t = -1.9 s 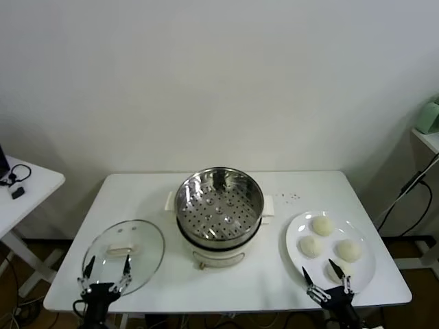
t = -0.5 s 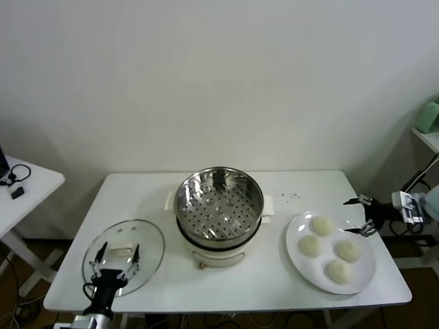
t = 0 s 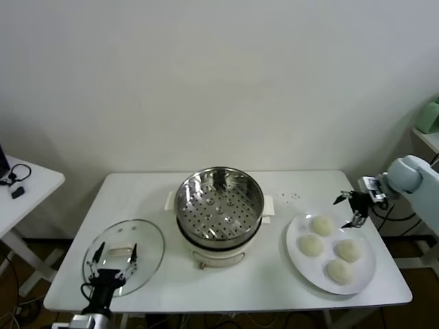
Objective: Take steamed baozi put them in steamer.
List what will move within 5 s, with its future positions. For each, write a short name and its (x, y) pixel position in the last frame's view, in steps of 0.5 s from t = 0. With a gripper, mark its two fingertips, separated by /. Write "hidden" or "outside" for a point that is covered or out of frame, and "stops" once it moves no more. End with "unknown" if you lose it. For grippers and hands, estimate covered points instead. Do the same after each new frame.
white baozi: (322, 225) (322, 225) (322, 225) (322, 224) (320, 218) (304, 185) (265, 168) (233, 177) (224, 188) (221, 191) (221, 190)
robot's left gripper: (102, 247)/(133, 249) (104, 252)/(134, 253) (104, 253)/(134, 254) (104, 252)/(134, 253) (103, 253)/(134, 253) (104, 252)/(135, 252) (104, 250)/(135, 250) (101, 254)/(132, 253) (101, 258)/(132, 257) (98, 260)/(130, 259) (97, 262)/(129, 260)
robot's right gripper: (331, 208)/(339, 232) (324, 214)/(334, 237) (319, 216)/(330, 238) (318, 219)/(328, 238) (315, 212)/(324, 231) (291, 174)/(307, 191) (247, 164)/(269, 172) (216, 180)/(238, 182) (211, 190)/(232, 192) (208, 192)/(232, 193) (216, 184)/(241, 187)

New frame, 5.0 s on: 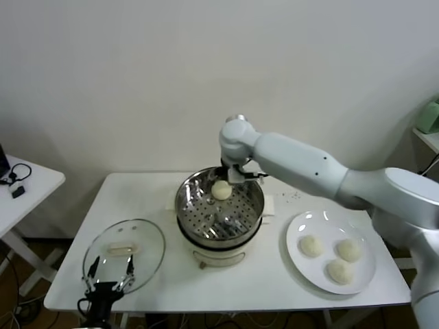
white baozi: (311, 246) (311, 246) (311, 246) (311, 246) (311, 246) (310, 244) (309, 234) (298, 211) (254, 175) (221, 176) (207, 196)
robot's left gripper: (97, 262)/(129, 260) (103, 256)/(134, 255) (105, 251)/(137, 252) (107, 252)/(138, 253) (107, 251)/(138, 253) (108, 253)/(139, 253) (107, 253)/(138, 254) (110, 250)/(141, 250) (116, 248)/(147, 249) (118, 245)/(149, 246) (112, 246)/(144, 246)
robot's right gripper: (216, 184)/(241, 187) (260, 174)/(278, 195) (306, 201)/(317, 225) (314, 230)/(323, 255) (309, 237)/(317, 261) (308, 238)/(315, 260) (308, 236)/(313, 255) (299, 197)/(304, 215) (253, 155)/(257, 174) (212, 173)/(217, 191) (205, 194)/(210, 211)

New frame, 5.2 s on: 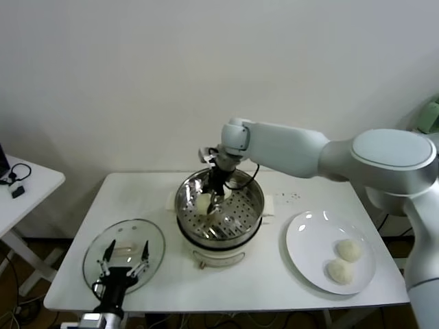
white baozi: (340, 271) (340, 271) (340, 271) (340, 271) (340, 271) (340, 271) (340, 271) (340, 271) (340, 271) (337, 268) (321, 228)
robot's right gripper: (202, 199)/(207, 217) (197, 204)/(203, 221) (196, 201)/(204, 223) (217, 185)/(228, 207) (279, 190)/(294, 214) (321, 229)/(337, 254) (333, 252)/(349, 279) (335, 260)/(352, 287) (333, 262)/(348, 288) (331, 263)/(345, 284) (316, 230)/(333, 249)

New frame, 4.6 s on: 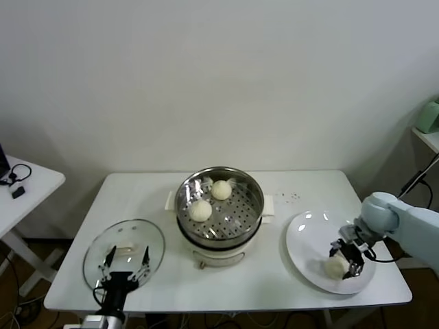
white baozi: (337, 267) (318, 218) (287, 189) (245, 197) (222, 215) (221, 227) (229, 228) stops
robot's left gripper: (114, 251)/(145, 251) (114, 252)/(145, 252) (116, 253)/(147, 253) (117, 250)/(148, 250) (116, 255)/(147, 255) (118, 256)/(148, 257) (117, 256)/(147, 256) (116, 256)/(147, 256) (117, 254)/(147, 254) (119, 247)/(149, 248) (122, 244)/(152, 246)
robot's right gripper: (330, 261)/(343, 282) (311, 217)/(330, 234) (275, 183)/(298, 188) (230, 200)/(253, 198) (206, 220)/(229, 216) (208, 232)/(232, 228) (217, 233)/(240, 229) (217, 233)/(244, 229) (220, 204)/(248, 206) (267, 172)/(286, 194) (329, 195)/(338, 221)

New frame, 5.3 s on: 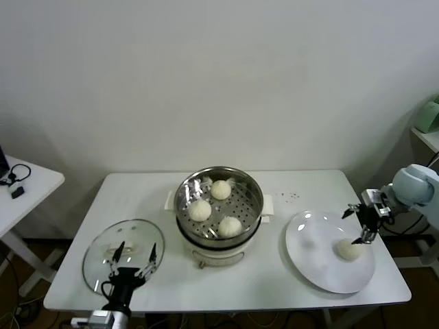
white baozi: (349, 250) (349, 250) (349, 250) (349, 248) (339, 233) (305, 188) (261, 175) (245, 189) (243, 200) (242, 204) (243, 205)
robot's right gripper: (342, 219)/(351, 245) (345, 235)/(354, 260) (344, 240)/(354, 265) (344, 242)/(352, 263) (336, 229)/(343, 249) (304, 187)/(310, 206) (262, 169)/(268, 188) (239, 183)/(246, 202) (239, 194)/(246, 211) (239, 199)/(245, 216) (236, 196)/(244, 217)

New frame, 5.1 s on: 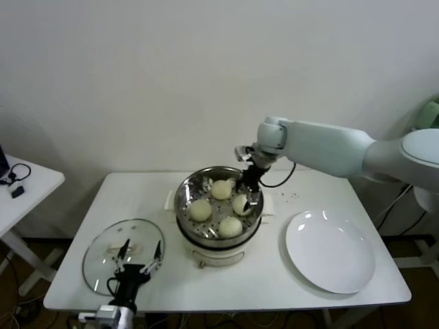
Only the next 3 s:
robot's left gripper: (127, 244)/(156, 246) (125, 244)/(155, 245) (126, 243)/(156, 244) (123, 240)/(154, 241) (120, 239)/(151, 239) (116, 237)/(147, 237) unknown
robot's right gripper: (236, 194)/(243, 215) (237, 176)/(243, 199) (250, 167)/(251, 193) (263, 154)/(252, 179) (294, 155)/(270, 171) (313, 192)/(287, 200) unknown

